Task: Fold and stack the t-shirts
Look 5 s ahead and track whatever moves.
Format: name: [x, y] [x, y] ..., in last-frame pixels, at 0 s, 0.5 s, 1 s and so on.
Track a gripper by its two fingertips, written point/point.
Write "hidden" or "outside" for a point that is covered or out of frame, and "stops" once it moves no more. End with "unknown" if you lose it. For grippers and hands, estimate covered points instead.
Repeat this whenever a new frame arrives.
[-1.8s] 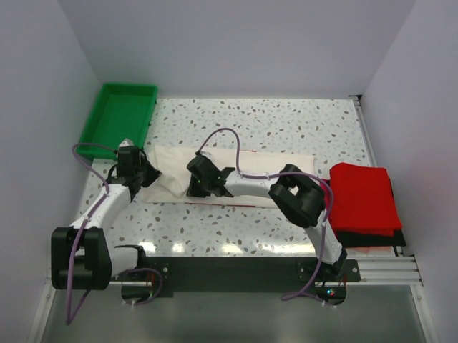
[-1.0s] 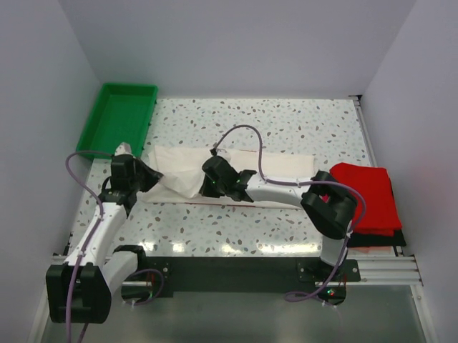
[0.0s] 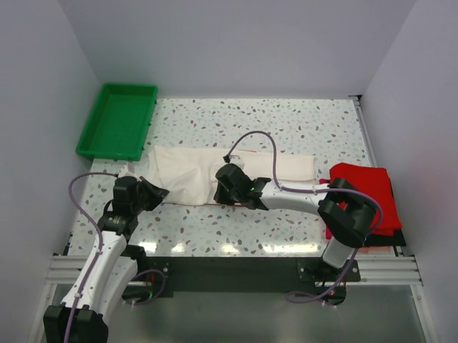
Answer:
robot's left gripper: [167, 191]/[167, 191] [168, 194]/[168, 194] [168, 195]/[168, 195] [164, 199]/[164, 199] [165, 190]/[165, 190] [163, 173]/[163, 173] [157, 173]/[163, 168] [176, 162]/[179, 160] [191, 169]/[193, 168] [195, 148]/[196, 147] [202, 136]/[203, 135]
robot's right gripper: [215, 198]/[216, 198] [201, 198]/[210, 198] [205, 198]/[205, 198] [212, 200]/[212, 200] [213, 192]/[213, 192] [206, 169]/[206, 169] [211, 162]/[216, 165] [232, 153]/[241, 154] [271, 164]/[280, 165] [268, 174]/[277, 176] [231, 193]/[239, 197]

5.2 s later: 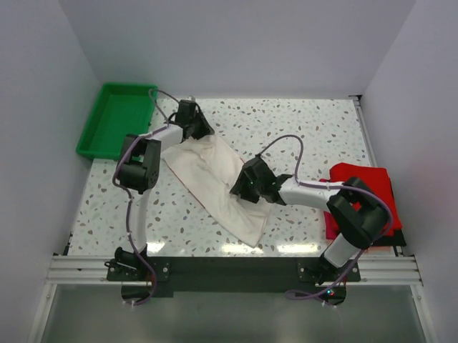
white t-shirt with red Coca-Cola print: [221, 184] [233, 181] [234, 180] [235, 180] [236, 178] [233, 171] [230, 165] stops
robot's left gripper: [210, 133]/[214, 131] [240, 133]/[245, 131] [245, 132]/[251, 130] [243, 131]/[251, 127] [216, 116]/[223, 113] [207, 147]/[212, 145] [205, 123]/[211, 121] [199, 128]/[208, 124] [194, 186]/[200, 183] [199, 222]/[207, 218] [206, 227]/[210, 226]
robot's right gripper: [231, 191]/[240, 196] [254, 191]/[266, 193] [261, 207]/[272, 210] [269, 225]/[279, 229] [260, 201]/[273, 202] [249, 194]/[262, 193] [244, 193]/[257, 192] [246, 195]/[258, 194] [259, 213]/[272, 213] [261, 219]/[272, 219] [264, 221]/[268, 222]

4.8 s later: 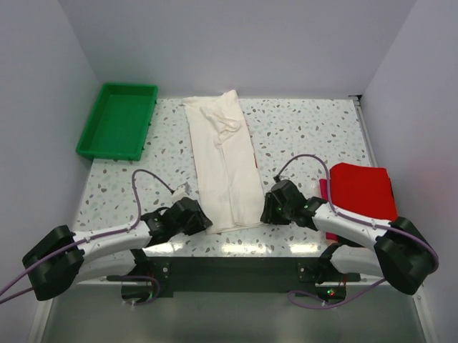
white t-shirt with red Coca-Cola print: [227, 163] [227, 164] [226, 168] [223, 158] [221, 148] [220, 145] [220, 143] [220, 142] [220, 142] [222, 160] [224, 179]
robot's left gripper: [205, 225]/[211, 223] [206, 228]/[206, 228] [207, 238]/[207, 238] [205, 195]/[205, 195] [193, 158]/[193, 158] [194, 151]/[194, 151] [186, 147]/[196, 141] [212, 144]/[214, 143] [208, 146]/[209, 146] [206, 150]/[211, 147] [212, 178]/[217, 175]
robot's right gripper: [261, 219]/[269, 220] [268, 221]/[268, 221] [269, 226]/[269, 226] [254, 192]/[255, 192] [245, 151]/[245, 151] [247, 140]/[248, 140] [242, 134]/[252, 136] [236, 139]/[246, 141] [230, 145]/[241, 147] [236, 153]/[250, 155] [244, 185]/[258, 186]

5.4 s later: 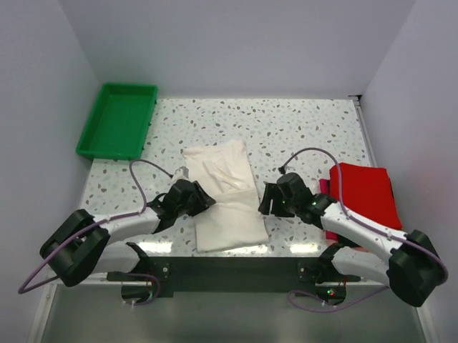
robot's left gripper: [207, 204]/[214, 201] [190, 174]/[198, 169] [199, 166]/[206, 162] [204, 163]/[207, 162] [207, 159]/[207, 159] [206, 155]/[206, 155] [195, 157]/[203, 153] [214, 153]/[215, 153] [217, 170]/[217, 170] [207, 160]/[214, 158] [205, 200]/[205, 200]
robot's right gripper: [259, 209]/[274, 210] [231, 166]/[244, 164] [218, 168]/[231, 164] [217, 170]/[227, 166] [228, 165]/[229, 165] [233, 152]/[233, 152] [239, 152]/[247, 152] [236, 161]/[239, 161] [236, 184]/[238, 184] [237, 176]/[243, 176] [241, 194]/[247, 194]

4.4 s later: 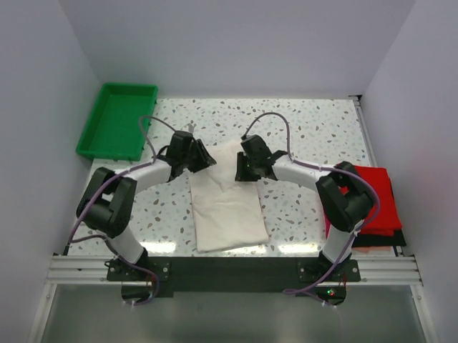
white t-shirt with red Coca-Cola print: [225, 197] [225, 197] [225, 197] [226, 194] [226, 194] [226, 194] [226, 194] [226, 194] [228, 190] [224, 177] [222, 159]
robot's left gripper: [209, 164]/[215, 162] [206, 194]/[206, 194] [201, 201]/[201, 201] [196, 197]/[199, 195] [192, 214]/[199, 210] [192, 241]/[200, 236] [200, 249]/[208, 245] [205, 247]/[206, 247] [205, 240]/[205, 240] [202, 200]/[202, 200] [195, 153]/[195, 153]
robot's right gripper: [236, 179]/[241, 179] [241, 188]/[246, 188] [242, 195]/[247, 195] [246, 190]/[251, 191] [264, 203]/[273, 205] [271, 231]/[280, 233] [268, 232]/[276, 235] [266, 233]/[268, 234] [269, 230]/[269, 230] [260, 193]/[260, 193] [241, 138]/[241, 138]

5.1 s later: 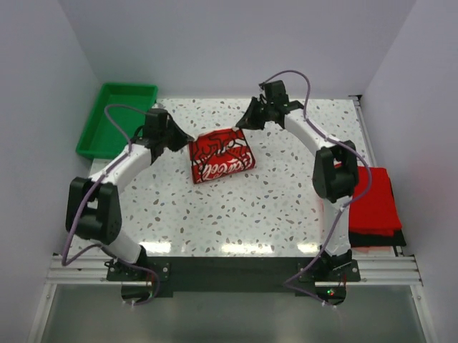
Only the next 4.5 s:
white t-shirt with red Coca-Cola print: [221, 154] [218, 149] [221, 152] [232, 187] [228, 199] [228, 201] [228, 201] [224, 194] [220, 186] [216, 179]
robot's left gripper: [192, 139]/[192, 139] [185, 134]/[185, 134] [190, 142]/[190, 142] [199, 181]/[199, 181] [195, 181]/[195, 181] [195, 183]/[195, 183] [195, 183]/[195, 183] [192, 175]/[192, 175] [181, 171]/[182, 169] [170, 158]/[178, 150]
robot's right gripper: [238, 127]/[238, 127] [227, 120]/[237, 126] [232, 142]/[244, 147] [245, 188]/[258, 192] [247, 175]/[261, 178] [247, 168]/[255, 170] [251, 170]/[251, 170] [249, 152]/[249, 152] [235, 143]/[235, 143] [241, 129]/[249, 130]

